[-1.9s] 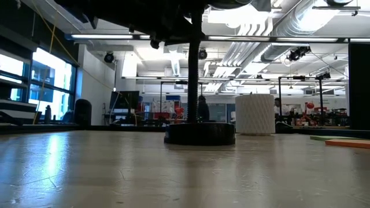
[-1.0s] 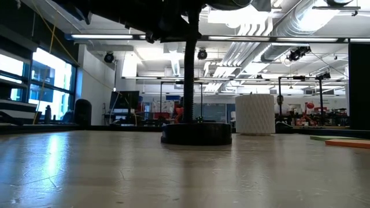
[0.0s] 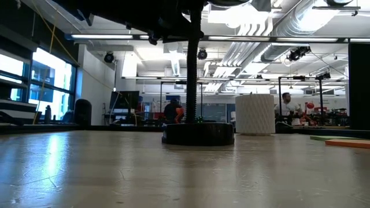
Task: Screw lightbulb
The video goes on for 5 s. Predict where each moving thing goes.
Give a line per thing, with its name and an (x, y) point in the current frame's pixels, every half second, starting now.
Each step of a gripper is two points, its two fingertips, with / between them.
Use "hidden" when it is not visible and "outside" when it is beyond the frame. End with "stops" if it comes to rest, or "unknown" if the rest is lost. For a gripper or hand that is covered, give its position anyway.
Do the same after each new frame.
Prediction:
robot's left gripper: (201, 39)/(203, 37) (202, 38)/(204, 37) (202, 37)/(204, 36) (202, 37)/(204, 36) (203, 36)/(205, 35) (202, 36)/(204, 35) (201, 36)/(203, 35) (201, 38)/(204, 36) (190, 37)/(192, 30) (169, 30)/(170, 23) (195, 42)/(202, 35)

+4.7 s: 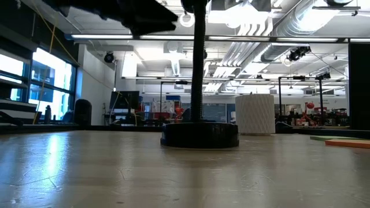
black gooseneck desk lamp: (201, 64) (199, 64) (195, 64) (187, 65) (186, 66) stops
robot's left gripper: (176, 26)/(178, 18) (203, 46)/(213, 41) (198, 35)/(202, 33) (198, 29)/(199, 27) (196, 34)/(196, 32) (195, 37)/(195, 36) (193, 40)/(194, 38) (191, 45)/(193, 43) (189, 47)/(192, 44) (175, 44)/(177, 40) (151, 51)/(152, 50)

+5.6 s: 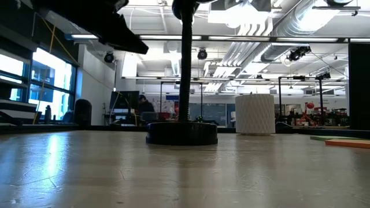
robot's left gripper: (147, 52)/(148, 50) (159, 41)/(160, 33) (177, 35)/(180, 27) (161, 38)/(156, 31) (186, 42)/(183, 34) (193, 47)/(194, 46) (179, 48)/(180, 47) (164, 51)/(169, 46) (145, 33)/(148, 26) (150, 35)/(152, 23) (153, 28)/(155, 13)
robot's right gripper: outside outside outside outside outside outside outside outside/(244, 3) (281, 18)/(283, 29) outside outside

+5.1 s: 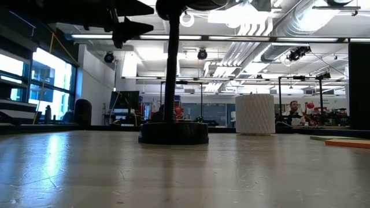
robot's left gripper: (154, 28)/(155, 13) (155, 22)/(156, 7) (157, 17)/(157, 2) (159, 21)/(159, 7) (159, 22)/(159, 7) (159, 22)/(159, 8) (159, 23)/(159, 8) (159, 25)/(159, 10) (159, 26)/(159, 11) (159, 28)/(159, 14) (158, 28)/(159, 14)
robot's right gripper: outside outside outside outside (202, 5)/outside (201, 1)/outside (201, 3)/outside outside outside outside/(213, 7) outside/(204, 7)

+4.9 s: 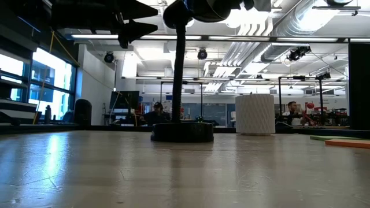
robot's right gripper: outside/(204, 9) (201, 12)/outside (206, 15)/(205, 0) (203, 11)/outside (209, 17)/outside (199, 16)/outside (206, 20)/(205, 0) (204, 12)/(216, 11) outside/(209, 17) (189, 7)/(202, 19) (200, 17)/(202, 5)

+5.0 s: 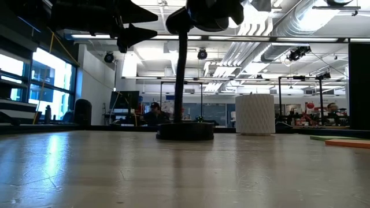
white lightbulb: (214, 3) (213, 4) (218, 3) (235, 1) (279, 42) (249, 106) (205, 127) stops
robot's left gripper: (158, 34)/(159, 20) (158, 34)/(159, 20) (158, 34)/(159, 20) (158, 34)/(159, 20) (158, 30)/(158, 15) (155, 35)/(154, 20) (154, 37)/(154, 22) (144, 71)/(146, 63) (151, 119)/(157, 115) (152, 133)/(162, 132) (138, 132)/(147, 135)
robot's right gripper: (200, 17)/(202, 5) (209, 19)/(209, 5) (208, 15)/(213, 3) outside (281, 32)/(277, 38) (257, 100)/(250, 110) (213, 136)/(207, 137) (224, 83)/(220, 93) (217, 123)/(232, 122) (200, 136)/(218, 133) (164, 135)/(182, 132)

